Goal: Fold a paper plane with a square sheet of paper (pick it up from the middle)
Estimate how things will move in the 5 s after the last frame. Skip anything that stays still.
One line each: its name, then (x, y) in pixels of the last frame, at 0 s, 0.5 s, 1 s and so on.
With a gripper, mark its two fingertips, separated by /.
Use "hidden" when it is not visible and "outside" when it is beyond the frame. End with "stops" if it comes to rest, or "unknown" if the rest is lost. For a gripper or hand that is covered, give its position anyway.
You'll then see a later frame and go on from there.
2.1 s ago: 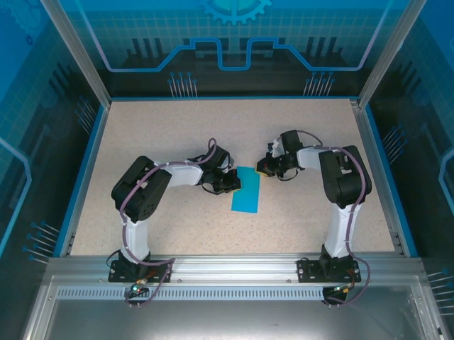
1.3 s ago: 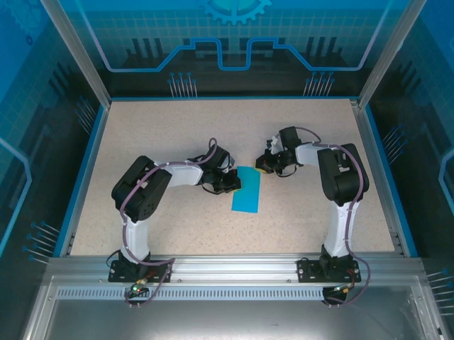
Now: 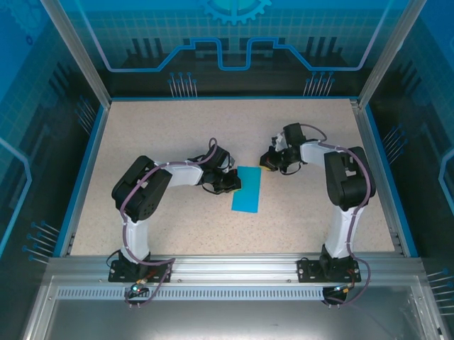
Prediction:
robot's right gripper: (259, 166)/(259, 166) (256, 181)/(256, 181) (256, 181)/(257, 181) (253, 198)/(253, 199) (252, 207)/(252, 207) (252, 211)/(253, 211) (257, 187)/(257, 187) (258, 171)/(258, 171) (257, 170)/(257, 170) (256, 168)/(257, 168) (255, 178)/(255, 178)

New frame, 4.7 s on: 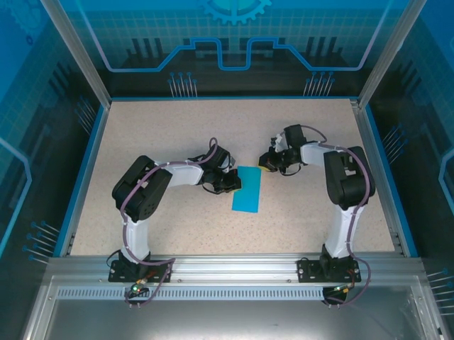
robot's left gripper: (239, 189)/(239, 189) (239, 189)/(240, 189) (239, 189)/(240, 189) (239, 189)/(240, 189) (240, 189)/(240, 189) (233, 183)/(237, 182) (222, 185)/(227, 183) stops
robot's right gripper: (257, 166)/(258, 166) (254, 204)/(255, 204) (257, 208)/(257, 209) (253, 209)/(254, 210) (256, 208)/(256, 209) (260, 189)/(263, 190) (260, 186)/(263, 187) (259, 188)/(262, 189) (257, 184)/(261, 185) (258, 182)/(262, 183) (252, 186)/(256, 186)

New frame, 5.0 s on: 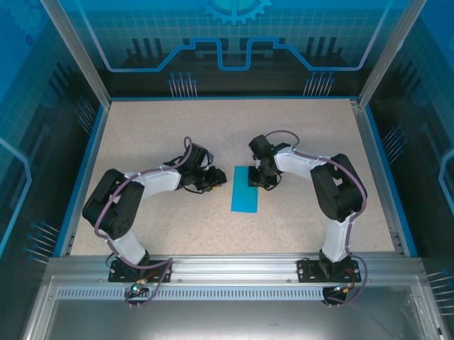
robot's left gripper: (221, 184)/(225, 182) (222, 186)/(227, 183) (226, 188)/(231, 185) (229, 188)/(236, 184) (231, 189)/(238, 185) (233, 191)/(240, 187) (230, 189)/(238, 185) (228, 195)/(238, 191) (230, 200)/(239, 197) stops

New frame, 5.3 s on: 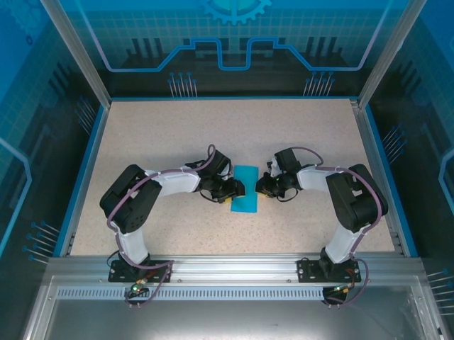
robot's left gripper: (234, 199)/(243, 196) (236, 189)/(244, 185) (240, 187)/(244, 184) (239, 188)/(244, 184) (239, 188)/(244, 185) (239, 188)/(244, 185) (239, 188)/(244, 185) (239, 188)/(244, 185) (235, 189)/(243, 184) (231, 184)/(241, 178) (229, 186)/(237, 181)
robot's right gripper: (256, 191)/(258, 192) (255, 191)/(258, 192) (254, 187)/(262, 188) (243, 205)/(256, 201) (227, 213)/(242, 202) (231, 210)/(242, 201) (236, 207)/(242, 202) (241, 205)/(241, 205) (247, 203)/(247, 203) (250, 198)/(250, 198) (254, 197)/(254, 197)

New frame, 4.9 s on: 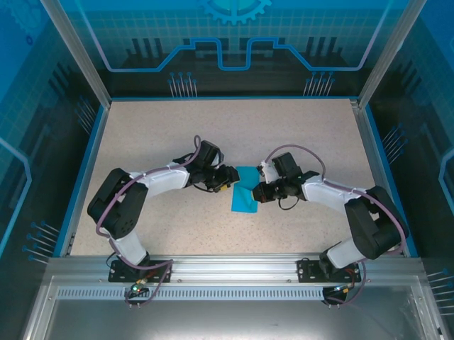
robot's left gripper: (229, 185)/(238, 181) (231, 186)/(238, 183) (233, 188)/(240, 185) (233, 190)/(241, 187) (234, 190)/(241, 187) (237, 190)/(241, 188) (242, 188)/(246, 186) (246, 188)/(249, 186) (246, 192)/(249, 190) stops

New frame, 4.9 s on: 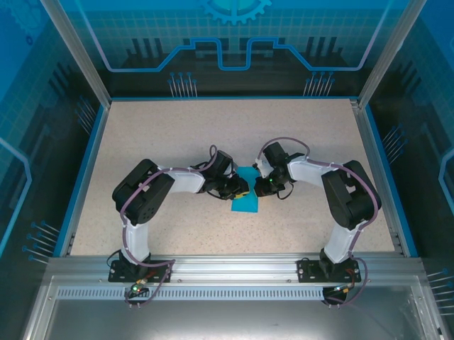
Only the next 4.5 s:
robot's right gripper: (257, 194)/(258, 194) (257, 186)/(263, 185) (252, 201)/(252, 201) (248, 203)/(249, 203) (249, 204)/(249, 204) (250, 205)/(251, 206) (253, 209)/(254, 209) (256, 211)/(256, 211) (256, 211)/(257, 211) (260, 205)/(261, 206)

